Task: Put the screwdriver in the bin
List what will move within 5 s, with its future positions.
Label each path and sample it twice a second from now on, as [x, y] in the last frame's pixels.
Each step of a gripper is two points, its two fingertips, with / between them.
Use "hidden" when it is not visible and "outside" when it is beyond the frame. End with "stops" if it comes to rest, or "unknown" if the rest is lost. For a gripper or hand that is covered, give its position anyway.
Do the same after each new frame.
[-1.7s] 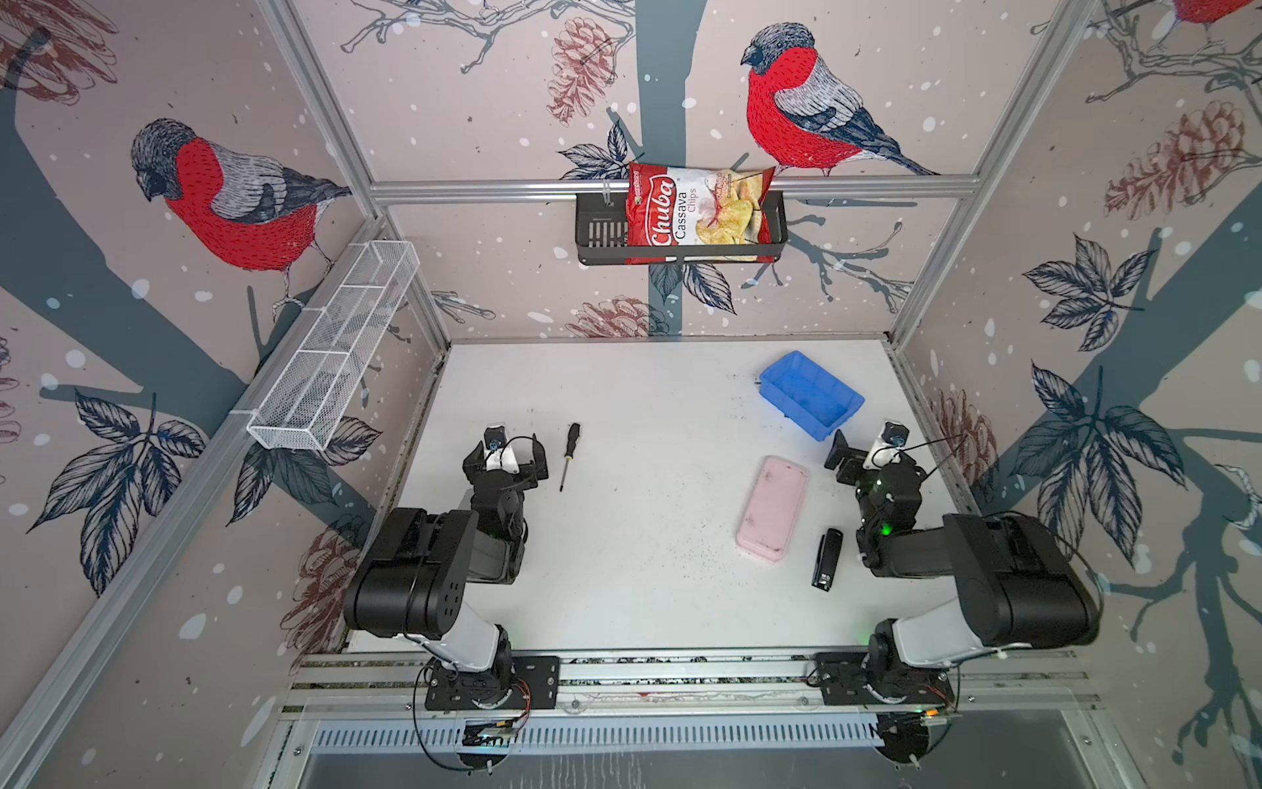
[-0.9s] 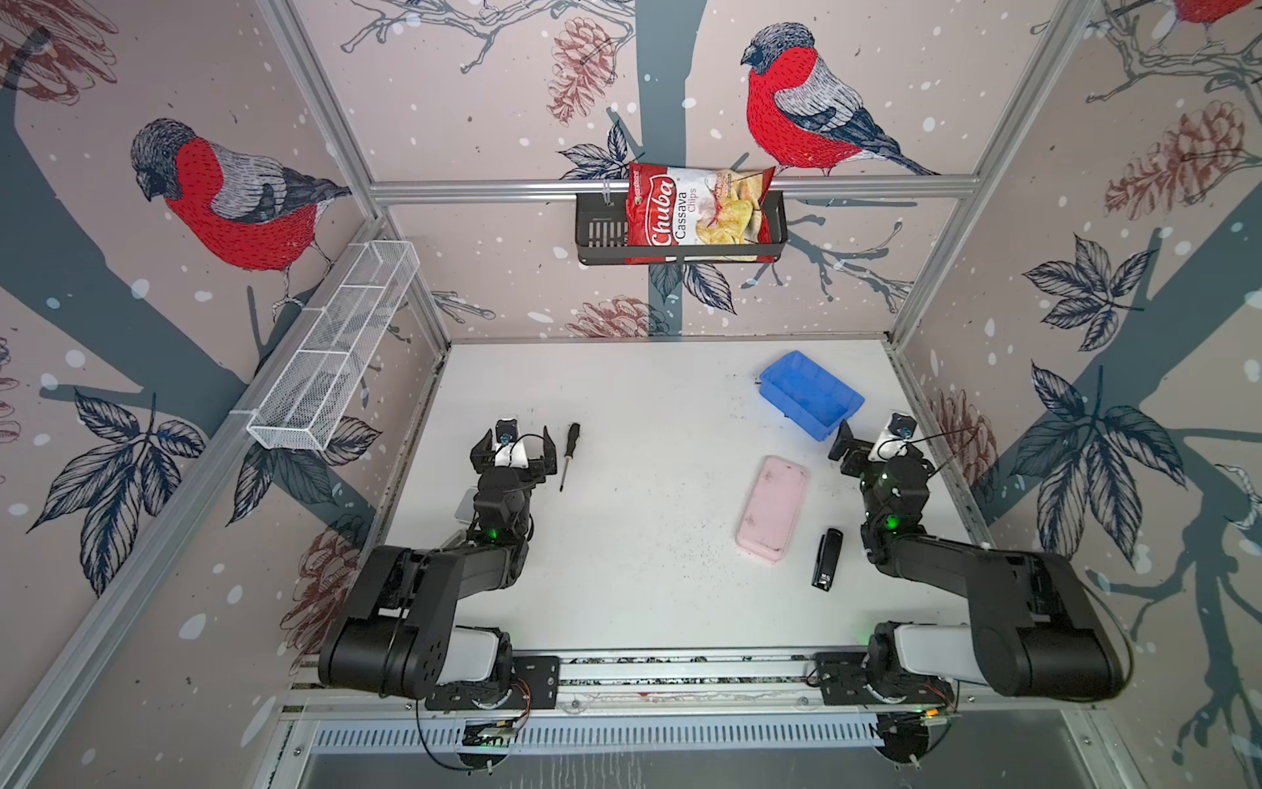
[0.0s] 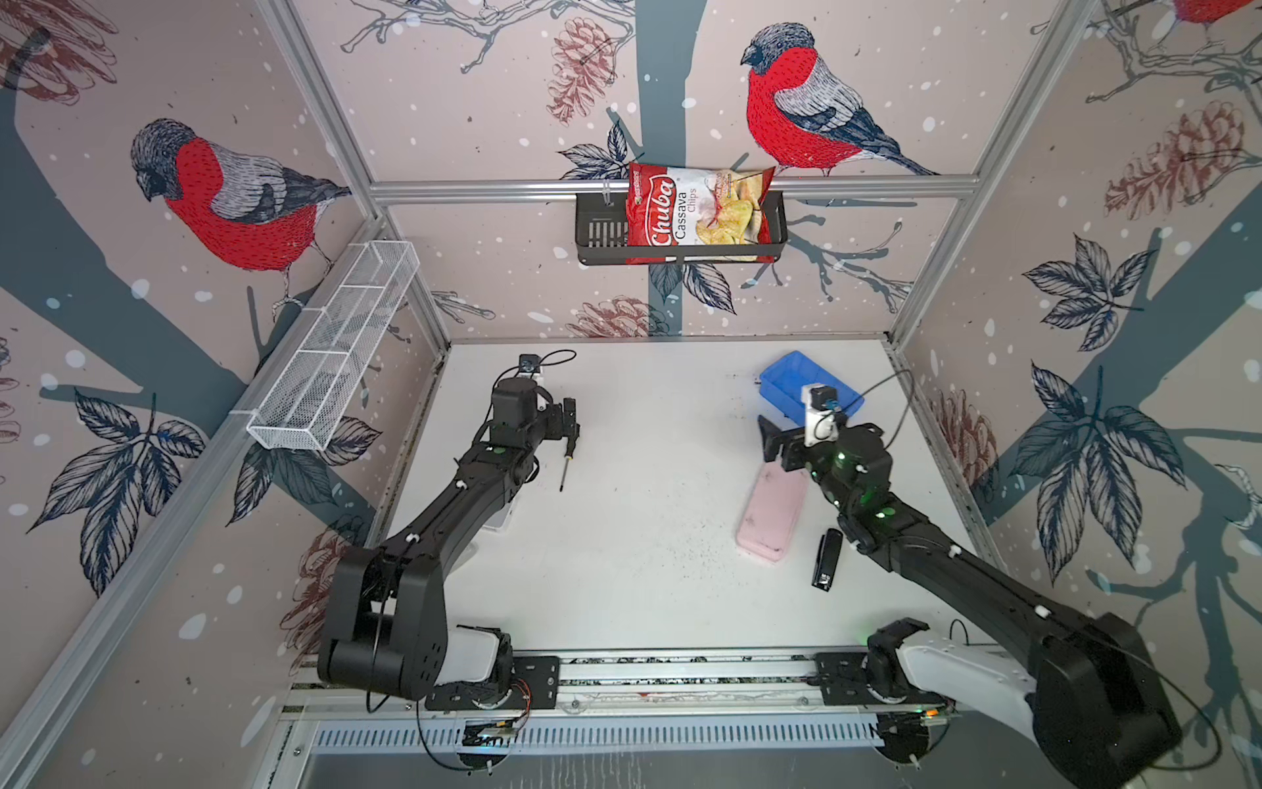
black and yellow screwdriver: [570, 452] [570, 452] [570, 452] [570, 452] [568, 454] [573, 429] [596, 400] [644, 392] [673, 388] [678, 387] [683, 385]
left gripper: [536, 400]/[572, 400] [545, 409]/[581, 409] [551, 419]/[588, 419] [544, 434]/[586, 432] [560, 436]/[576, 436] [565, 410]/[581, 410] [588, 378]/[601, 374] [636, 371]/[647, 362] [665, 366]/[674, 355] [670, 365]/[678, 353] [669, 355]/[679, 357]
right gripper: [759, 416]/[805, 420] [685, 442]/[726, 438] [625, 464]/[663, 452] [627, 467]/[665, 454] [629, 467]/[666, 454] [637, 456]/[676, 445] [666, 422]/[705, 404] [674, 405]/[706, 389] [670, 402]/[691, 389] stops

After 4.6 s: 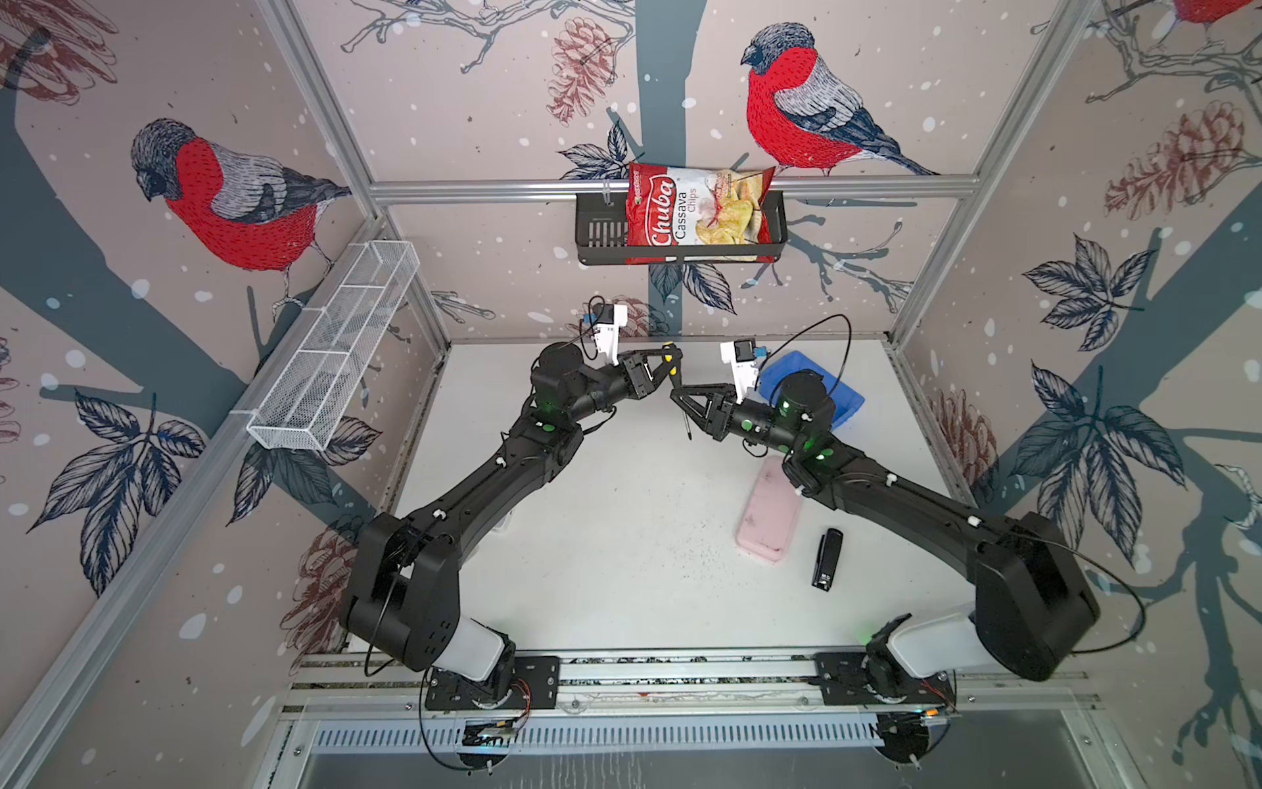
black and yellow screwdriver: [678, 387] [685, 384] [721, 376] [774, 367] [800, 367] [812, 374] [809, 383] stops
left gripper: [670, 365]/[678, 353] [669, 352]/[680, 358] [670, 355]/[694, 376] [684, 382]/[722, 410] [714, 421]/[749, 442] [732, 443]/[766, 461] [734, 445]/[768, 463] [732, 444]/[766, 462] [693, 432]/[729, 447] [621, 418]/[663, 427] [531, 425]/[583, 429]
right gripper: [670, 396]/[680, 391] [678, 394]/[688, 387] [715, 385]/[724, 379] [769, 375]/[776, 372] [797, 376]/[805, 374] [810, 384]/[818, 381] [807, 392]/[815, 388] [804, 396]/[805, 378] [810, 401]/[810, 374] [824, 408]/[833, 383] [833, 419]/[869, 415]

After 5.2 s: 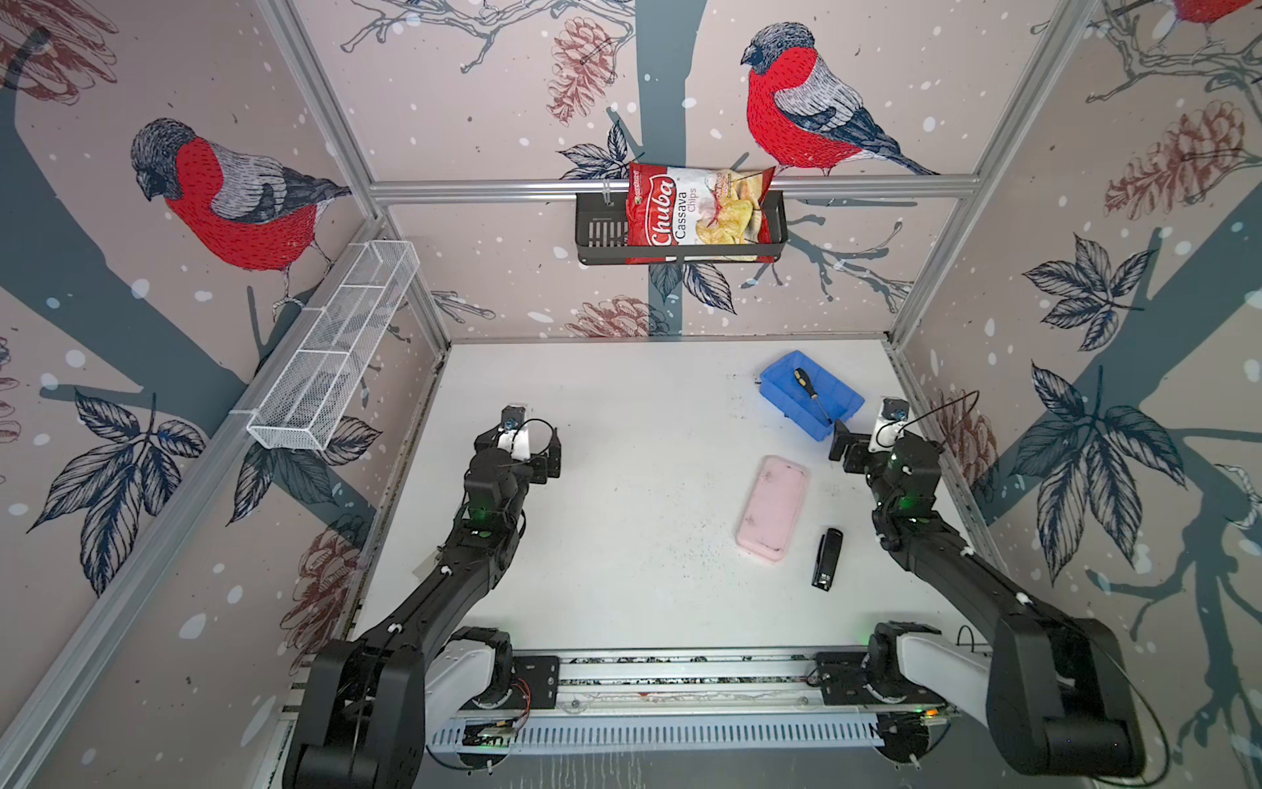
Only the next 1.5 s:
left gripper: [501, 428]/[556, 430] [486, 446]/[543, 446] stops

